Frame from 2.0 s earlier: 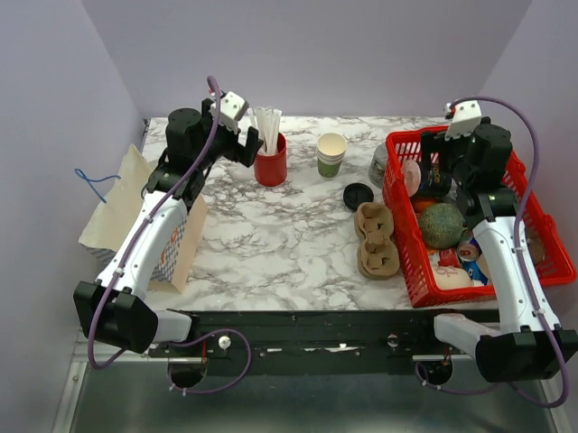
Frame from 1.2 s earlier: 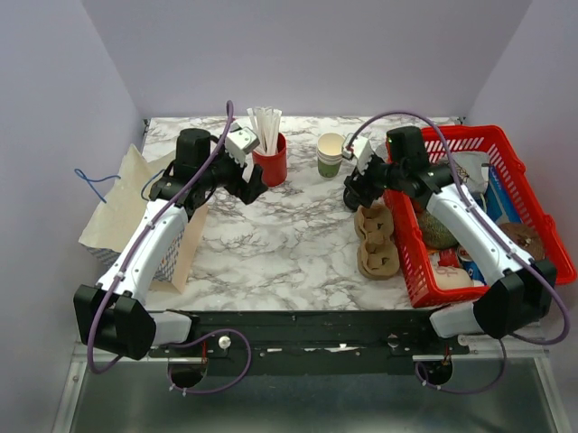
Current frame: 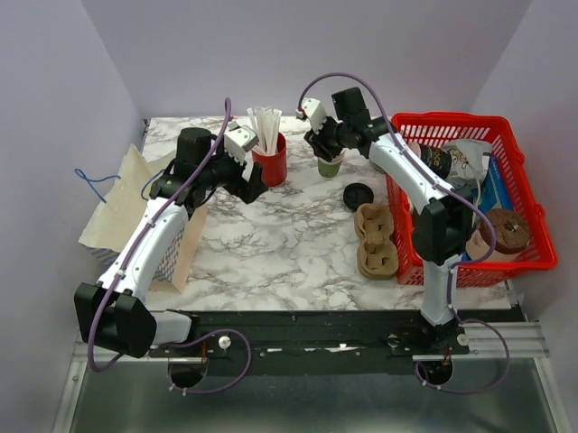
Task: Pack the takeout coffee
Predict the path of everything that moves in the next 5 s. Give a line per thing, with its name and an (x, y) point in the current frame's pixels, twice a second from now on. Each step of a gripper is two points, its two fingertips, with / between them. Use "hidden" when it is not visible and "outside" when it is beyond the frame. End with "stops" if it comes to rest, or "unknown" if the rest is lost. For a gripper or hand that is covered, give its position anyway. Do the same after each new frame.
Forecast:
robot's right gripper: (316, 154)/(322, 144) (320, 156)/(326, 147) (323, 157)/(327, 150) (324, 157)/(326, 154) (325, 156)/(326, 154) (324, 157)/(327, 153) (325, 151)/(326, 149) (325, 151)/(326, 149) (325, 152)/(326, 150) (327, 152)/(327, 152) (333, 142)/(333, 142)

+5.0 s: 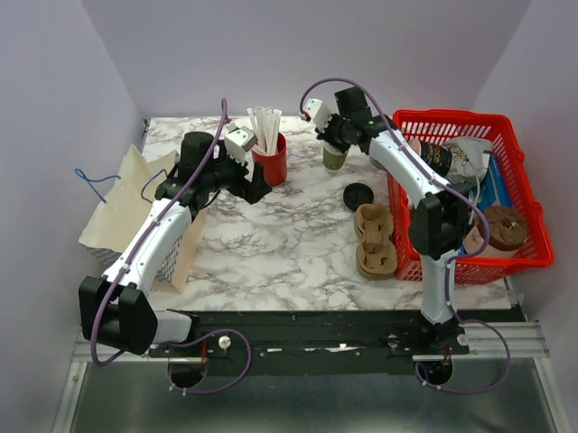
stack of green paper cups: (335, 152) (334, 143) (324, 148) (324, 158) (328, 161) (329, 163) stops
robot's left gripper: (250, 172)/(272, 187) (255, 169)/(277, 179) (260, 164)/(282, 169) (285, 164)/(304, 157) (300, 167)/(316, 153) (306, 163)/(322, 148) (307, 167)/(322, 153) (310, 168)/(326, 153) (311, 171)/(327, 157) (311, 176)/(327, 161) (310, 176)/(324, 161)
robot's right gripper: (333, 142)/(333, 142) (334, 134)/(334, 134) (324, 134)/(324, 134) (325, 142)/(325, 142) (327, 147)/(327, 147) (327, 148)/(327, 148) (327, 148)/(327, 148) (327, 149)/(327, 149) (327, 149)/(327, 149) (328, 150)/(328, 150) (330, 145)/(330, 145)

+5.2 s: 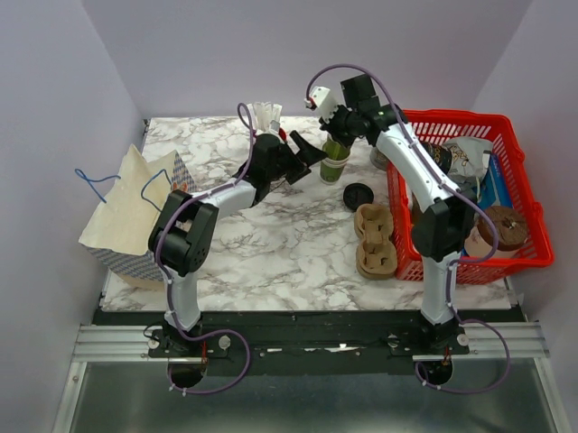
single green paper cup: (338, 146) (338, 151) (320, 198) (297, 239) (288, 244) (281, 248) stops
red basket of groceries: (470, 196) (470, 196) (470, 196) (470, 196) (470, 196) (470, 196) (470, 196) (473, 195) (481, 193) stops
robot's left gripper: (309, 168)/(324, 154) (299, 145)/(317, 139) (229, 100)/(259, 113) (214, 128)/(245, 138) (208, 130)/(240, 139) (216, 138)/(246, 149) (226, 146)/(251, 163) (228, 121)/(253, 133) (237, 137)/(260, 149) (232, 135)/(256, 151) (229, 141)/(254, 156)
robot's right gripper: (333, 138)/(333, 138) (343, 128)/(343, 128) (310, 214)/(310, 214) (295, 250)/(295, 250) (284, 256)/(283, 255) (292, 239)/(289, 225) (341, 189)/(343, 186) (376, 210)/(376, 210) (362, 176)/(369, 169) (336, 185)/(341, 182) (338, 196)/(342, 194)

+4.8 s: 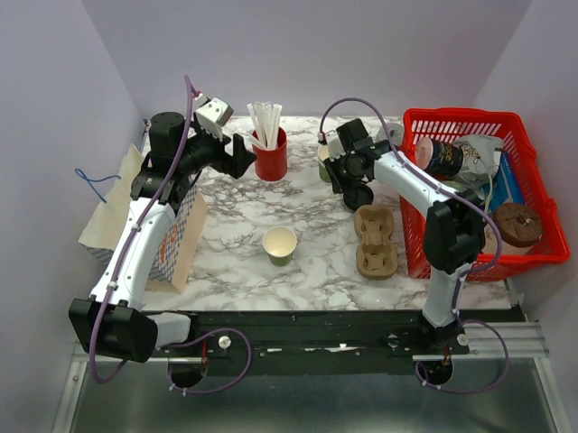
robot's right gripper: (335, 192)/(340, 189) (342, 196)/(346, 194) (343, 199)/(346, 197) (344, 198)/(345, 198) (345, 198)/(345, 198) (344, 194)/(345, 193) (339, 202)/(343, 199) (340, 198)/(343, 196) stops

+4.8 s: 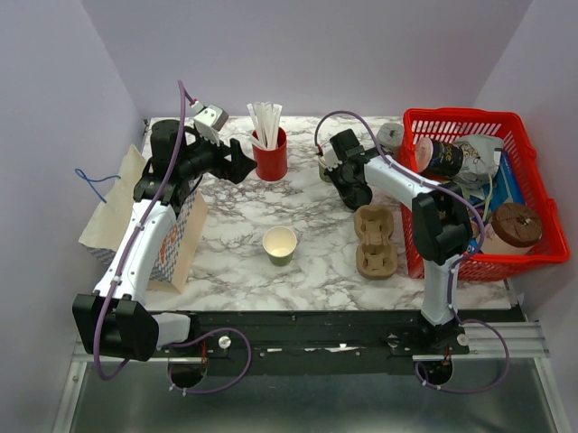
black coffee lid: (358, 195) (358, 195) (358, 195) (358, 195) (358, 195) (357, 194) (355, 190) (356, 190) (362, 188) (369, 188) (375, 191)
stack of black lids: (358, 198) (358, 198) (358, 198) (358, 198) (358, 198) (357, 196) (354, 196) (354, 195) (356, 194) (368, 190) (367, 192)
robot's left gripper: (233, 150)/(256, 162) (233, 150)/(256, 162) (233, 150)/(256, 162) (233, 150)/(256, 162) (233, 150)/(256, 161) (233, 149)/(256, 161) (235, 151)/(257, 162) (247, 155)/(266, 167) (252, 158)/(271, 169) (256, 161)/(274, 173) (256, 162)/(274, 174)
robot's right gripper: (342, 196)/(344, 195) (343, 196)/(345, 195) (343, 196)/(345, 195) (341, 197)/(343, 196) (342, 198)/(344, 197) (343, 197)/(343, 197) (344, 193)/(344, 193) (348, 192)/(348, 192) (352, 186)/(352, 186) (366, 182)/(366, 182) (363, 184)/(366, 181)

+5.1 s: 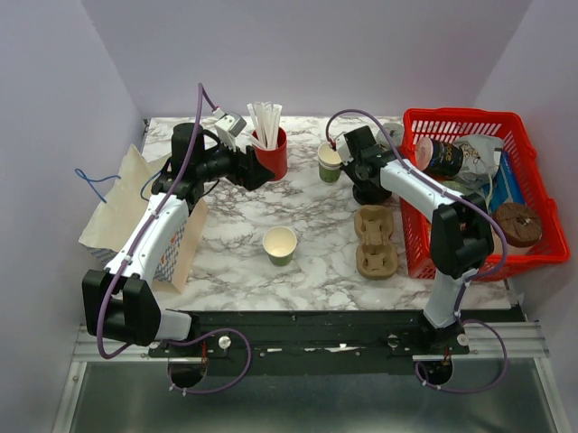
black coffee lid: (376, 191) (376, 191) (375, 191) (372, 184) (367, 187) (324, 207) (303, 217) (292, 228) (285, 233) stops
robot's left gripper: (256, 162)/(275, 174) (256, 162)/(275, 174) (256, 162)/(274, 174) (255, 161)/(274, 174) (262, 169)/(278, 191) (245, 184)/(259, 213) (247, 203)/(260, 233) (252, 207)/(266, 236) (258, 208)/(271, 236) (261, 207)/(274, 235) (262, 212)/(274, 240)
robot's right gripper: (362, 184)/(366, 181) (360, 190)/(365, 186) (363, 193)/(366, 190) (368, 184)/(368, 184) (357, 187)/(357, 187) (320, 208)/(320, 208) (305, 210)/(305, 210) (291, 225)/(291, 225) (284, 226)/(284, 226) stops

